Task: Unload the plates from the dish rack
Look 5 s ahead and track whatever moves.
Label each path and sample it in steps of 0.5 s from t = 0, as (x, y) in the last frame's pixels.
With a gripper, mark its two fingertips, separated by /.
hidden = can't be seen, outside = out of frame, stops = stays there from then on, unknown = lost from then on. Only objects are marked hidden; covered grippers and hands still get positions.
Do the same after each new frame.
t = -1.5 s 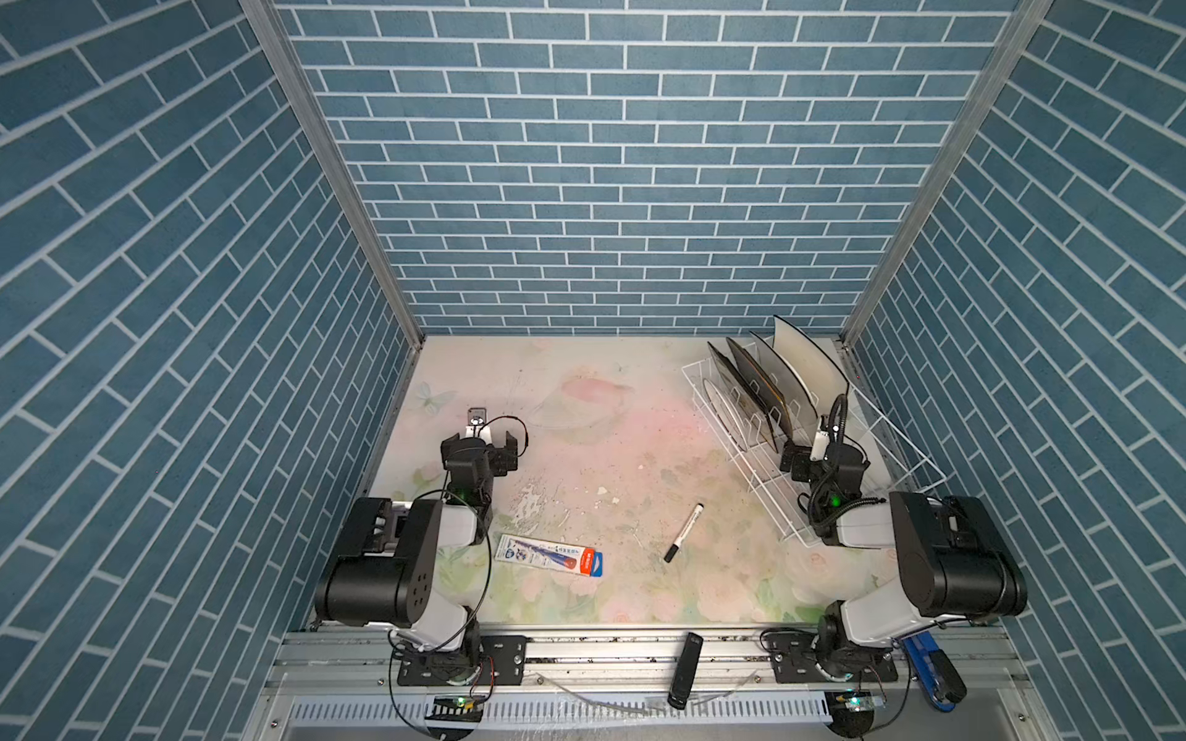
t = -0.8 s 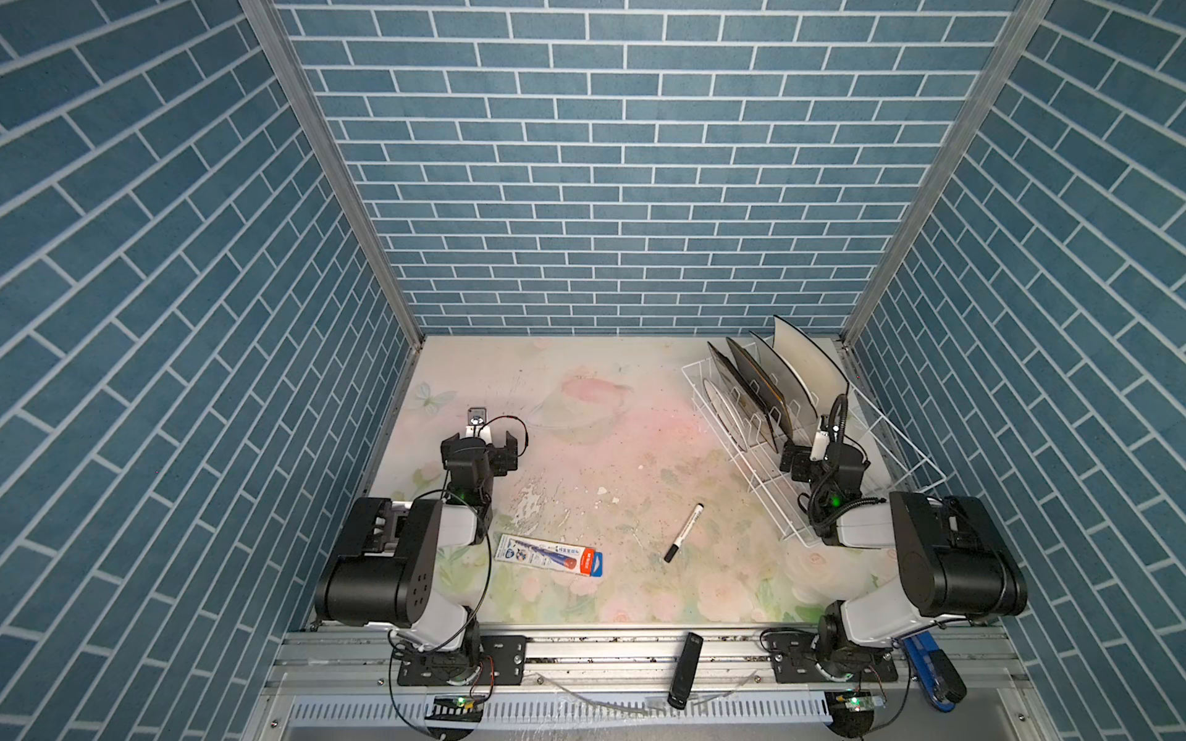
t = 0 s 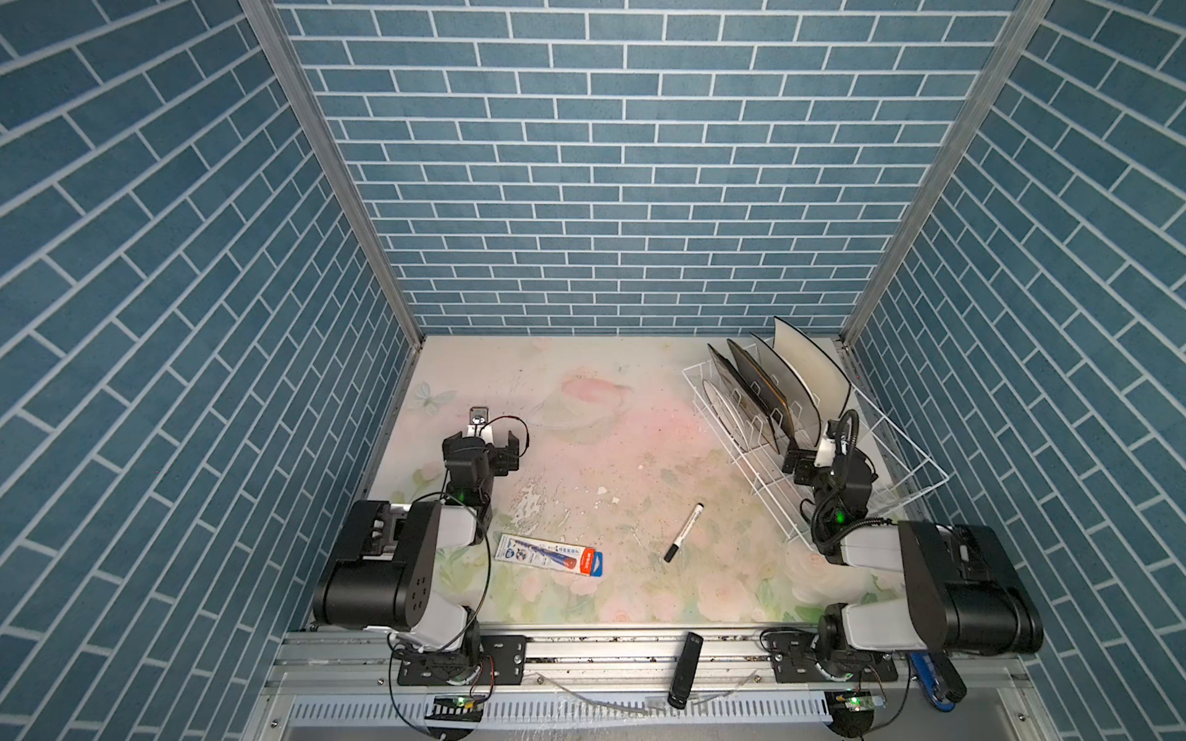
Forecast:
robot's left gripper: (464, 434)/(509, 434) (447, 410)/(498, 406) (480, 421)/(531, 418) (537, 444)/(587, 450) (598, 409)/(646, 421) (604, 401)/(651, 419) (612, 405)/(657, 424) (618, 404)/(663, 426) stops
robot's right gripper: (793, 440)/(840, 445) (813, 426)/(866, 432) (836, 419)/(894, 430) (833, 427)/(891, 439) (822, 404)/(878, 406) (828, 403)/(877, 395) (832, 397)/(870, 389) (831, 387)/(860, 378) (827, 395)/(849, 388) (824, 392)/(843, 385) (820, 393)/(840, 384)

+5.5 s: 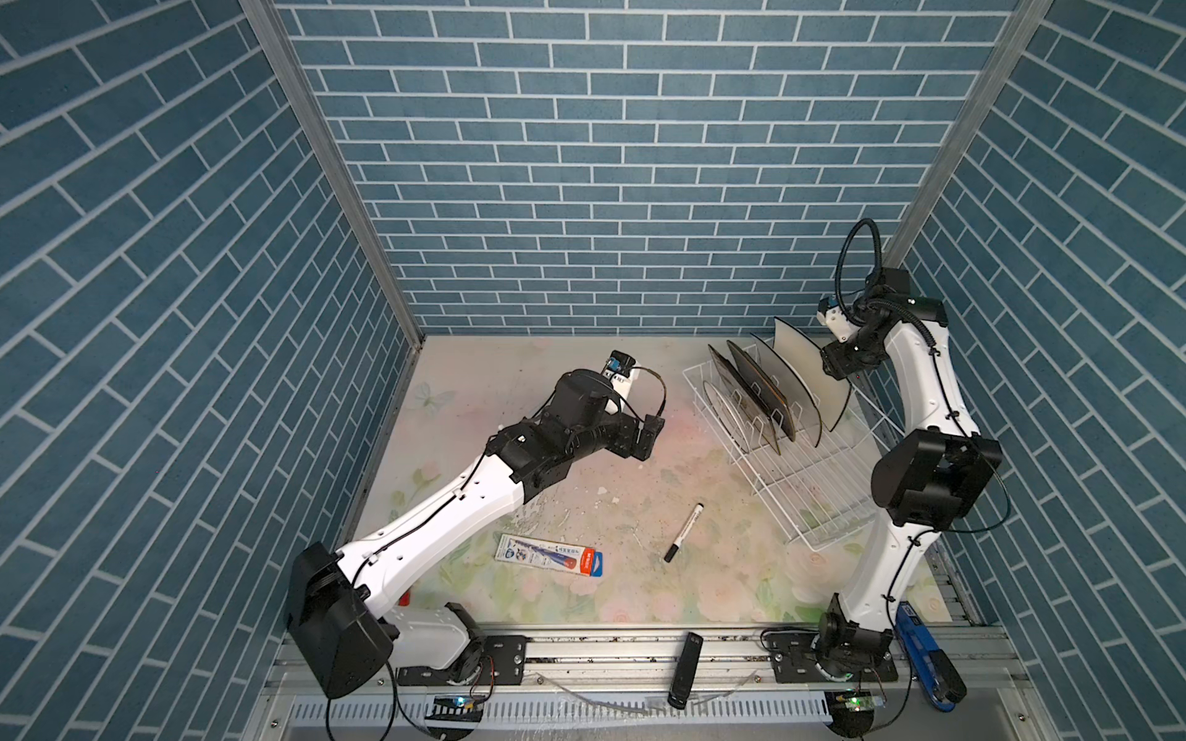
white square plate with black rim: (810, 376) (810, 376) (810, 376) (810, 376) (811, 374) (812, 372) (814, 369) (817, 366) (821, 361) (834, 349) (839, 346)
robot's left gripper: (618, 403)/(663, 423) (610, 407)/(656, 427) (603, 402)/(650, 422) (600, 401)/(648, 421) (596, 404)/(644, 424) (595, 406)/(643, 427) (593, 409)/(640, 430) (587, 412)/(634, 433) (580, 417)/(628, 436) (575, 429)/(623, 445) (565, 456)/(612, 468)
robot's right gripper: (824, 371)/(851, 358) (804, 370)/(825, 357) (807, 368)/(823, 359) (808, 366)/(818, 359) (813, 360)/(817, 356) (811, 360)/(816, 356) (812, 360)/(817, 356) (818, 356)/(824, 353) (824, 348)/(830, 344) (843, 336)/(850, 332) (865, 337)/(873, 333)

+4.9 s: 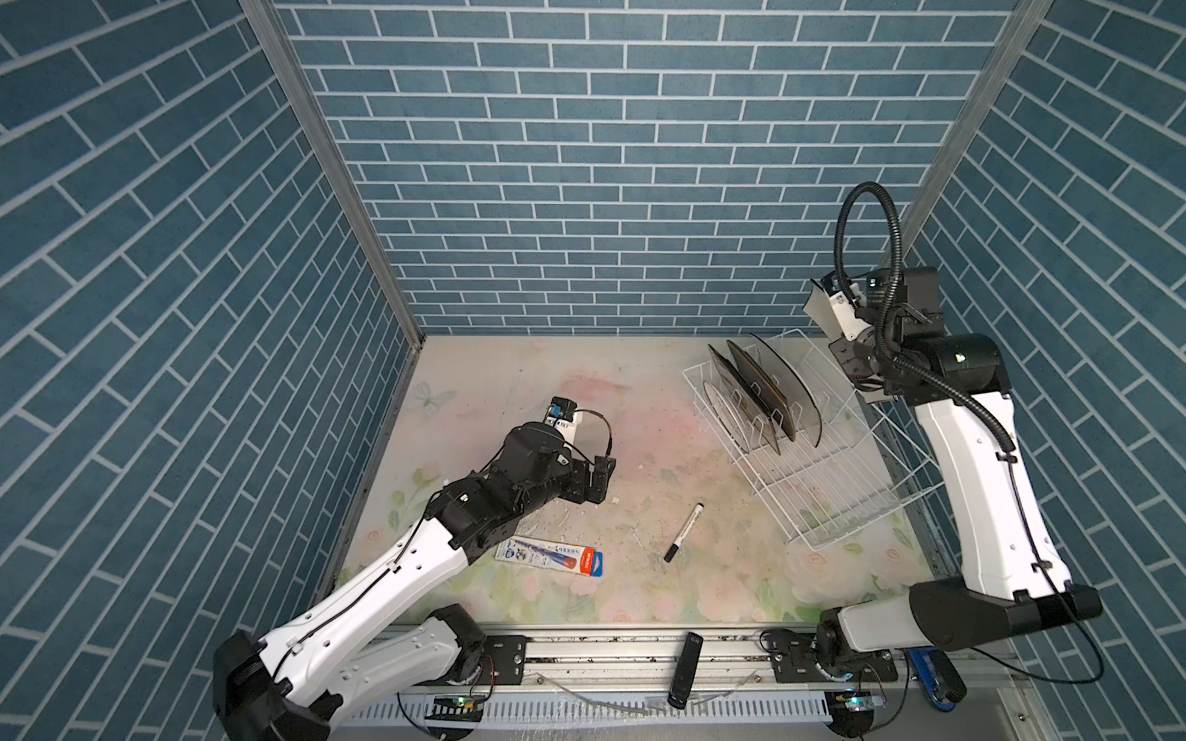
white square plate with black rim: (847, 345) (808, 352) (768, 358) (745, 348) (730, 332) (712, 329) (692, 338) (683, 338) (676, 313) (670, 306) (667, 306)
robot's left gripper: (567, 450)/(615, 463) (559, 457)/(605, 468) (559, 464)/(603, 474) (575, 453)/(611, 454) (607, 423)/(635, 419) (611, 401)/(629, 397) (636, 379)/(647, 377) (637, 366)/(642, 364) (640, 350)/(640, 349) (637, 342)/(637, 343) (635, 341)/(635, 341)
robot's right gripper: (859, 338)/(867, 334) (886, 341)/(897, 338) (800, 373)/(807, 372) (759, 356)/(762, 357) (749, 352)/(752, 352) (726, 357)/(728, 357) (712, 363)/(714, 362) (699, 367)/(702, 366) (697, 342)/(700, 341) (685, 337)/(688, 336) (685, 337)/(688, 336)

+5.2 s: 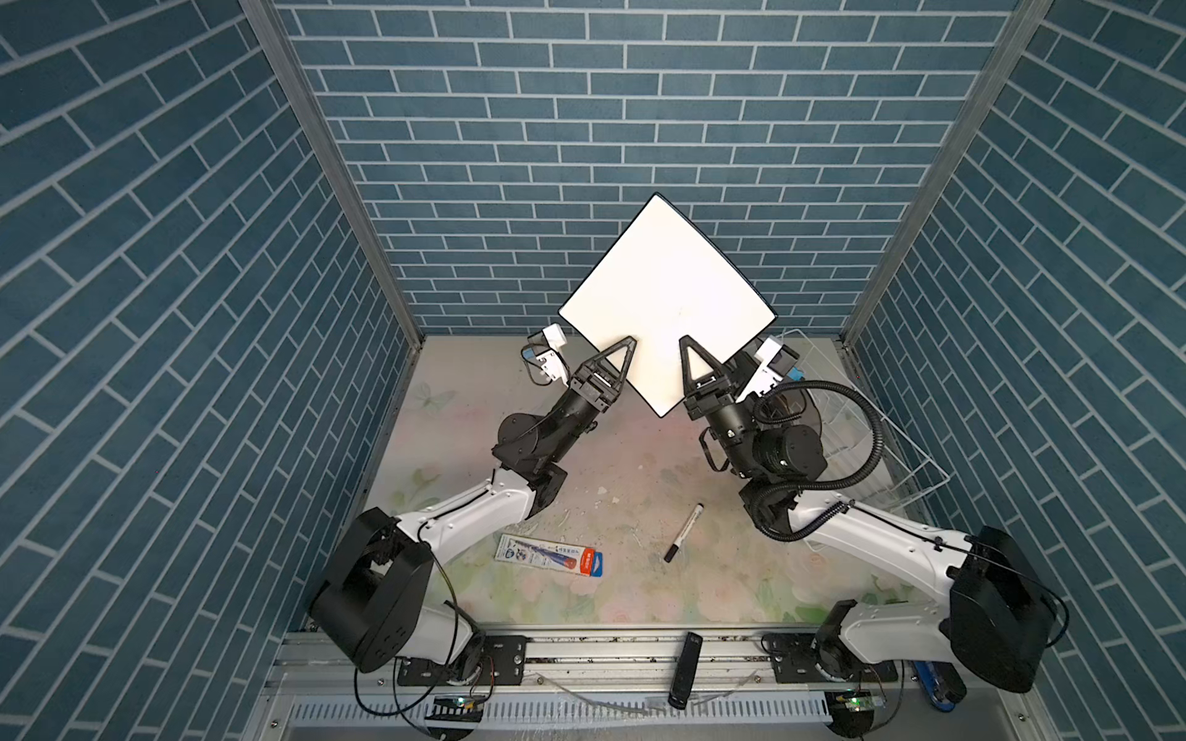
white square plate with black rim: (667, 306) (664, 307) (663, 308) (667, 308) (666, 311) (650, 311) (601, 319) (544, 344) (487, 372) (471, 387) (473, 389)
robot's left gripper: (634, 340)/(634, 340) (632, 338)/(632, 339) (634, 334)/(633, 335) (633, 333)/(632, 334) (636, 338)/(636, 337) (623, 336)/(623, 335) (581, 345)/(581, 343) (538, 359)/(539, 356) (479, 394)/(479, 389) (464, 410)/(464, 406) (467, 412)/(466, 408)
robot's right gripper: (685, 338)/(687, 336) (683, 339)/(685, 337) (682, 340)/(684, 338) (688, 338)/(689, 337) (699, 340)/(705, 334) (726, 353)/(732, 351) (746, 367)/(751, 364) (758, 378)/(764, 376) (763, 379)/(770, 378) (719, 371)/(734, 378) (660, 382)/(684, 395)

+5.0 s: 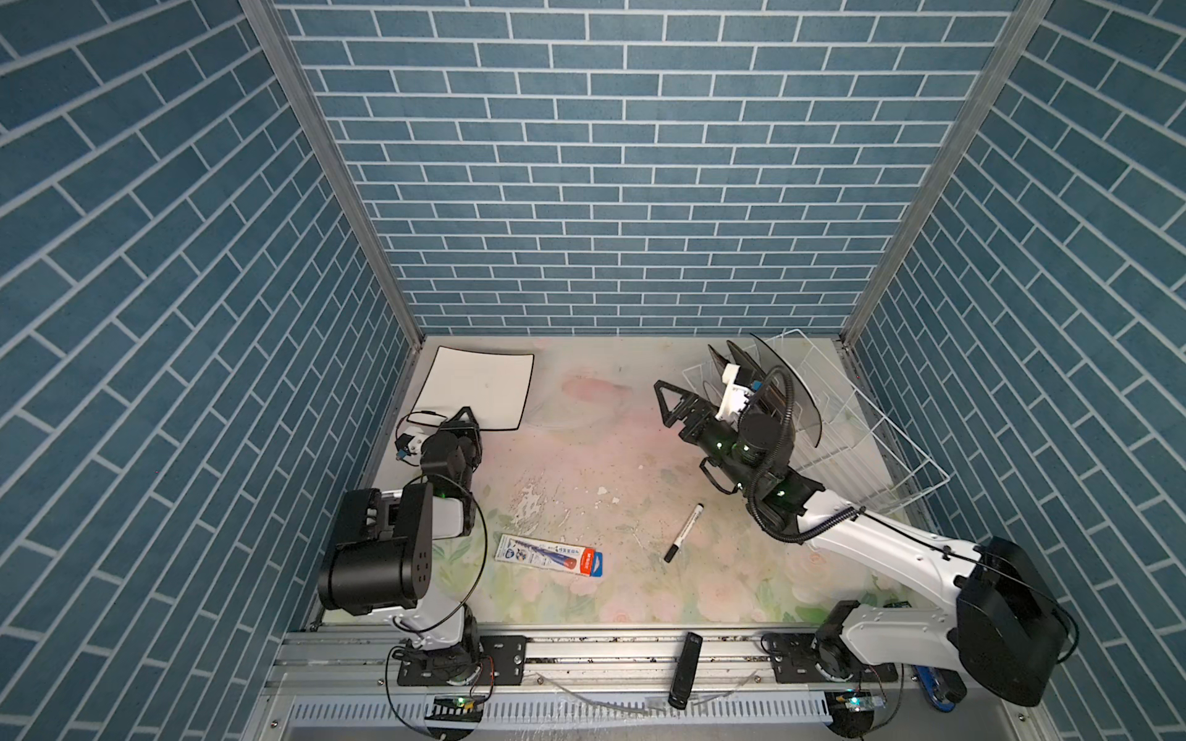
robot's left gripper: (467, 412)/(466, 408) (467, 419)/(466, 415) (467, 416)/(466, 412) (464, 410)/(463, 406) (460, 409)/(459, 404) (461, 406)/(460, 402) (463, 414)/(462, 409) (463, 413)/(462, 405) (465, 422)/(459, 394) (467, 432)/(460, 396) (460, 443)/(457, 403)
robot's right gripper: (660, 382)/(684, 396) (623, 399)/(649, 412) (611, 402)/(638, 415) (608, 407)/(636, 421) stops

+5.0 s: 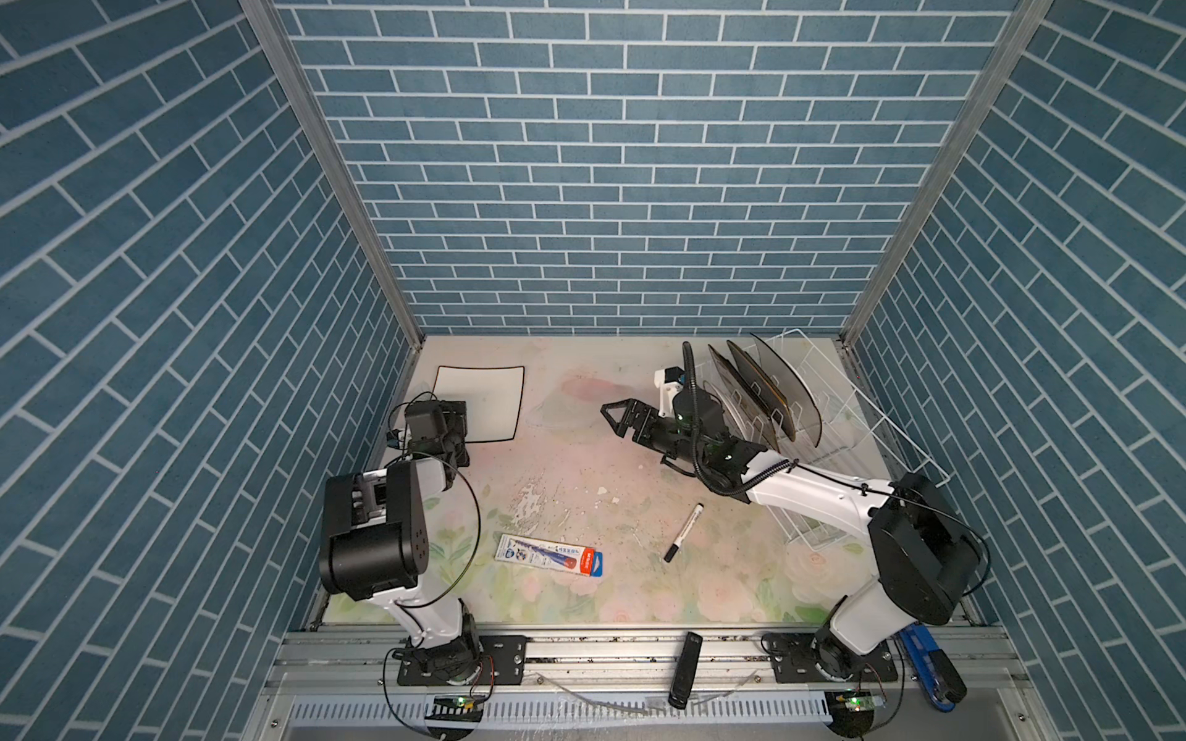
robot's left gripper: (460, 443)/(457, 403) (457, 420)/(466, 382) (526, 401)/(565, 388) (575, 421)/(619, 424) (603, 431)/(645, 439) (617, 428)/(658, 437) (625, 434)/(665, 442) (636, 435)/(674, 441) stops
robot's right gripper: (603, 409)/(631, 422) (621, 417)/(654, 425) (689, 415)/(740, 407) (778, 380)/(836, 367) (805, 382)/(841, 372) (785, 378)/(812, 369) (790, 379)/(813, 371) (785, 382)/(802, 376) (786, 386)/(798, 381) (794, 378)/(803, 374) (795, 378)/(803, 374)

